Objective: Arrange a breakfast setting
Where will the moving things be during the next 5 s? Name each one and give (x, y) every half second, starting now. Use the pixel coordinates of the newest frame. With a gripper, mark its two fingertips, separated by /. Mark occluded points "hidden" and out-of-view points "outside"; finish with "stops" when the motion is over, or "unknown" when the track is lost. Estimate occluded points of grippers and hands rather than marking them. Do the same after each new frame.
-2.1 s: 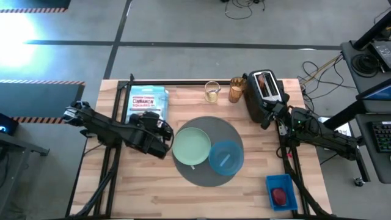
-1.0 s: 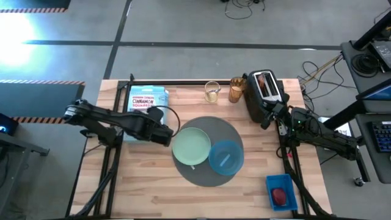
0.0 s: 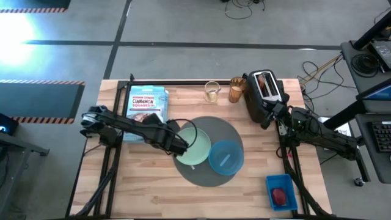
robot's left gripper: (160, 126)/(167, 135) (161, 122)/(167, 131) (155, 124)/(164, 133) (153, 125)/(163, 132) (154, 123)/(164, 131) (154, 124)/(164, 131) (154, 124)/(164, 131) (153, 124)/(163, 131) (145, 129)/(155, 135) (139, 135)/(149, 139) (138, 136)/(148, 140)
robot's right gripper: (255, 106)/(258, 101) (255, 106)/(258, 101) (257, 102)/(260, 98) (257, 100)/(261, 96) (257, 98)/(260, 96) (254, 101)/(256, 98) (252, 105)/(253, 102) (246, 101)/(247, 97) (221, 106)/(222, 101) (204, 108)/(206, 102) (187, 101)/(189, 96)

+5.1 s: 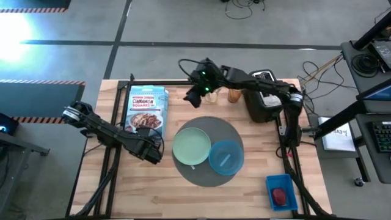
light blue cereal box: (146, 114) (146, 114) (146, 114) (147, 119) (149, 127) (151, 137) stops
robot's left gripper: (138, 137)/(149, 140) (138, 137)/(148, 140) (139, 138)/(149, 141) (148, 142)/(158, 145) (152, 165)/(162, 169) (139, 141)/(151, 143) (137, 147)/(147, 148) (129, 145)/(141, 145) (120, 152)/(131, 151) (119, 159)/(130, 158) (129, 152)/(141, 151)
robot's right gripper: (184, 98)/(186, 93) (170, 89)/(173, 85) (172, 88)/(174, 83) (173, 103)/(174, 98) (175, 98)/(176, 92) (180, 93)/(181, 87) (176, 112)/(177, 106) (173, 120)/(174, 115) (173, 127)/(173, 121) stops

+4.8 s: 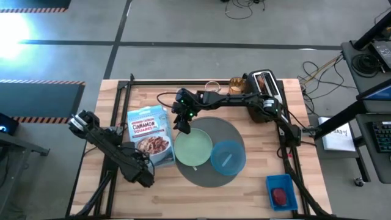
light blue cereal box: (151, 137) (151, 137) (152, 147) (152, 157) (152, 157) (153, 157) (155, 158) (154, 159) (152, 160) (151, 161) (150, 164)
robot's left gripper: (121, 156)/(133, 154) (137, 157)/(148, 157) (142, 176)/(153, 177) (138, 178)/(149, 178) (138, 183)/(150, 184) (141, 185)/(152, 186) (144, 186)/(155, 187) (144, 186)/(155, 187) (144, 185)/(154, 187) (143, 184)/(154, 186) (139, 183)/(150, 185)
robot's right gripper: (173, 128)/(174, 122) (173, 128)/(174, 123) (174, 128)/(174, 123) (172, 134)/(171, 130) (174, 152)/(172, 147) (165, 152)/(165, 146) (165, 141)/(167, 137) (166, 148)/(168, 144) (164, 154)/(166, 149) (165, 158)/(166, 154) (165, 160)/(166, 155)

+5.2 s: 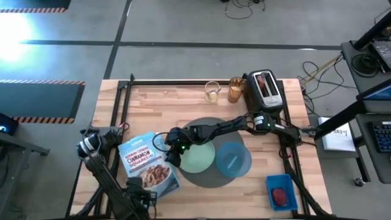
robot's left gripper: (131, 192)/(143, 193) (135, 200)/(147, 201) (139, 197)/(150, 198) (146, 191)/(157, 193) (147, 189)/(157, 191) (147, 187)/(158, 190) (150, 188)/(160, 192) (136, 207)/(147, 210) (126, 202)/(137, 205) (114, 194)/(126, 196) (124, 196)/(136, 197)
robot's right gripper: (165, 160)/(166, 155) (165, 160)/(166, 155) (165, 163)/(166, 157) (165, 161)/(166, 156) (167, 162)/(168, 159) (167, 162)/(167, 162) (164, 155)/(165, 153) (162, 142)/(162, 137) (159, 138)/(159, 132) (162, 145)/(162, 139) (155, 143)/(155, 137)

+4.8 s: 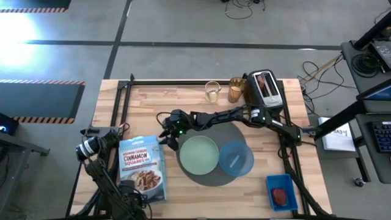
light blue cereal box: (142, 170) (142, 169) (143, 170) (145, 166) (147, 159) (148, 146) (148, 136) (149, 133) (150, 139) stops
robot's left gripper: (116, 198)/(128, 198) (125, 196)/(137, 197) (125, 197)/(136, 198) (123, 195)/(135, 196) (127, 191)/(138, 192) (130, 189)/(141, 191) (136, 196)/(147, 198) (150, 180)/(160, 183) (152, 171)/(158, 173) (154, 162)/(157, 163) (155, 161)/(158, 161)
robot's right gripper: (158, 142)/(158, 136) (151, 142)/(151, 137) (151, 150)/(150, 148) (151, 145)/(151, 145) (154, 131)/(154, 131) (154, 115)/(154, 115) (154, 110)/(154, 110) (159, 111)/(159, 111) (160, 120)/(160, 120) (159, 133)/(159, 133) (160, 138)/(160, 138)

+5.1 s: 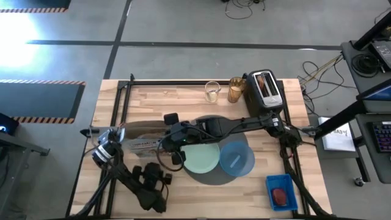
robot's left gripper: (155, 164)/(158, 164) (156, 171)/(164, 174) (154, 170)/(165, 174) (153, 169)/(164, 173) (157, 171)/(167, 176) (153, 182)/(162, 188) (153, 182)/(163, 188) (155, 180)/(165, 186) (155, 180)/(165, 186) (153, 181)/(163, 187) (149, 181)/(158, 187)
robot's right gripper: (160, 138)/(160, 138) (163, 137)/(163, 137) (165, 140)/(165, 140) (167, 139)/(166, 135) (189, 136)/(189, 128) (214, 128)/(216, 120) (242, 128)/(246, 121) (249, 134)/(254, 129) (249, 140)/(253, 136) stops

